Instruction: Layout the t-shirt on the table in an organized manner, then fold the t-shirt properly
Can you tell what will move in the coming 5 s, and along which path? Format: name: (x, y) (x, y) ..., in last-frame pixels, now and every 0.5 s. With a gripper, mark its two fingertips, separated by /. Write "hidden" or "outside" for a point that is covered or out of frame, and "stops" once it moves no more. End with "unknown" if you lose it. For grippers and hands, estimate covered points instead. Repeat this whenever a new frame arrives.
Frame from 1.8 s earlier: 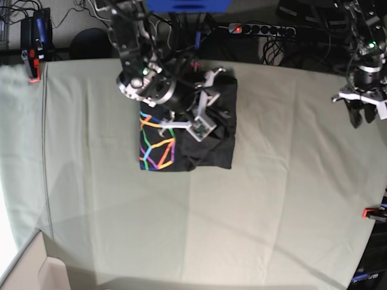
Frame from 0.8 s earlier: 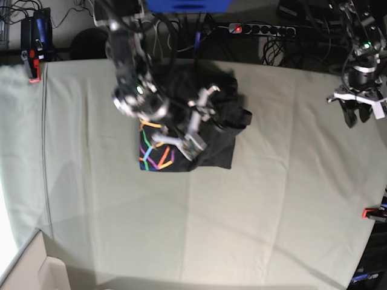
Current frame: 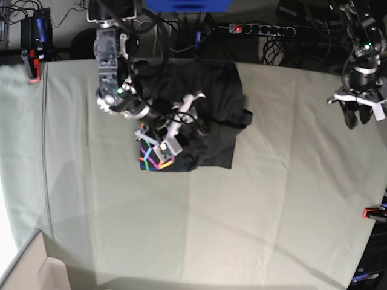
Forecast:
black t-shirt with colorful print: (189, 117) (189, 117) (191, 117) (191, 117) (191, 117) (187, 118) (186, 118) (186, 118) (186, 119) (184, 123) (178, 131)
robot's left gripper: (361, 121)/(350, 126) (362, 119)/(351, 123) (362, 113)/(350, 117) (361, 113)/(350, 117) (316, 131)/(291, 136) (344, 129)/(317, 137) (329, 122)/(302, 130) (245, 119)/(215, 122) (218, 115)/(205, 116) (222, 137)/(218, 135) (202, 150)/(201, 144)
robot's right gripper: (205, 130)/(186, 140) (211, 126)/(210, 127) (230, 139)/(228, 141) (237, 134)/(220, 149) (182, 125)/(162, 136) (144, 122)/(125, 128) (145, 128)/(124, 136) (145, 106)/(124, 115) (139, 102)/(118, 111) (120, 107)/(99, 114) (113, 113)/(92, 120)

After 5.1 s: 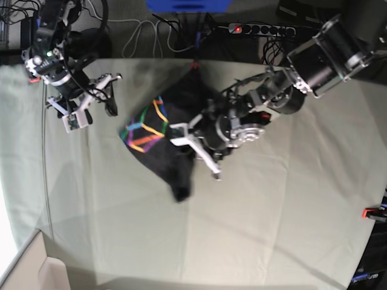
black t-shirt with colorful print: (177, 132) (167, 136) (160, 151) (157, 158) (157, 163) (156, 164) (156, 164) (156, 164) (152, 161) (151, 158) (150, 157)
robot's left gripper: (193, 153)/(193, 147) (185, 166)/(183, 160) (168, 187)/(166, 182) (155, 193)/(153, 183) (155, 253)/(144, 229) (235, 187)/(213, 174) (227, 153)/(204, 145) (209, 142)/(199, 138) (205, 135)/(203, 134) (206, 130)/(206, 130) (219, 130)/(193, 120)
robot's right gripper: (113, 112)/(92, 119) (111, 123)/(89, 130) (111, 125)/(90, 131) (111, 124)/(90, 131) (111, 125)/(90, 131) (113, 126)/(93, 131) (118, 129)/(99, 134) (127, 120)/(108, 125) (119, 119)/(118, 120) (114, 112)/(113, 112) (114, 112)/(113, 112)

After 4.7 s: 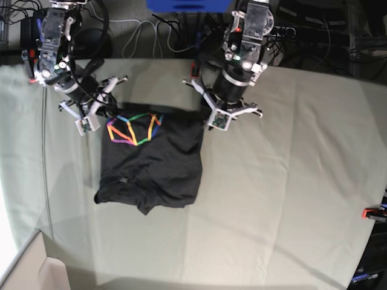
black t-shirt with colorful print: (151, 157) (150, 157) (149, 154) (148, 146) (149, 133) (149, 129) stops
robot's left gripper: (209, 126)/(205, 125) (216, 135)/(190, 127) (195, 126)/(194, 126) (199, 116)/(198, 116) (202, 98)/(201, 98) (211, 94)/(194, 88) (233, 101)/(214, 94) (281, 48)/(264, 41) (270, 28)/(255, 23) (266, 35)/(251, 31) (256, 40)/(242, 37)
robot's right gripper: (114, 112)/(112, 113) (114, 112)/(113, 112) (114, 108)/(112, 108) (111, 98)/(109, 99) (111, 84)/(109, 85) (111, 83)/(109, 84) (105, 77)/(87, 80) (100, 38)/(84, 39) (100, 23)/(85, 23) (115, 21)/(101, 21) (142, 24)/(129, 24)

